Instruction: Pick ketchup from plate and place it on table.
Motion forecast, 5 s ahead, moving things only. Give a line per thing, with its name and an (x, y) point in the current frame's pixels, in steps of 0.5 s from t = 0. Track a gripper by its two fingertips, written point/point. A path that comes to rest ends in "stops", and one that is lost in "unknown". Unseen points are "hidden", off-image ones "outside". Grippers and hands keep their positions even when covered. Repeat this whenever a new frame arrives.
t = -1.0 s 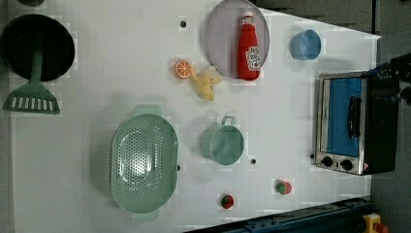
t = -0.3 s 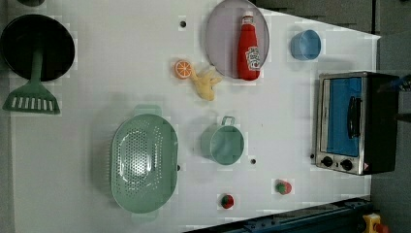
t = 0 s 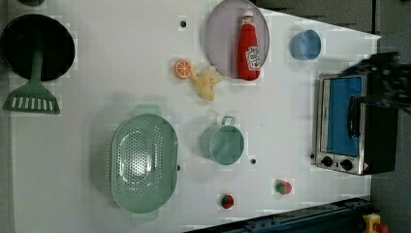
red ketchup bottle: (249, 48) (249, 48) (248, 48) (248, 44) (250, 36) (254, 38) (257, 39) (306, 26) (361, 50) (325, 85) (286, 106)
black robot gripper: (340, 73)/(356, 100) (276, 78)/(297, 91) (258, 68)/(280, 71) (244, 58)/(264, 62) (239, 51)/(260, 54) (242, 54)/(263, 56) (245, 58)/(266, 58) (289, 47)/(309, 50) (340, 69)/(358, 72) (309, 101)/(327, 103) (272, 120)/(291, 122)

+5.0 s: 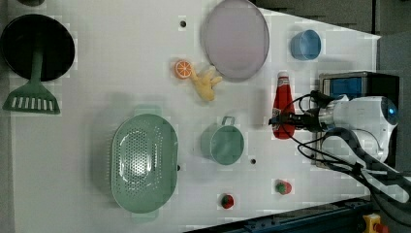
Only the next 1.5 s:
red ketchup bottle: (283, 108) (278, 110) (274, 111) (272, 112)
black robot gripper: (269, 122)/(288, 124) (285, 105)/(303, 113) (322, 74)/(340, 91) (349, 51)/(366, 76)

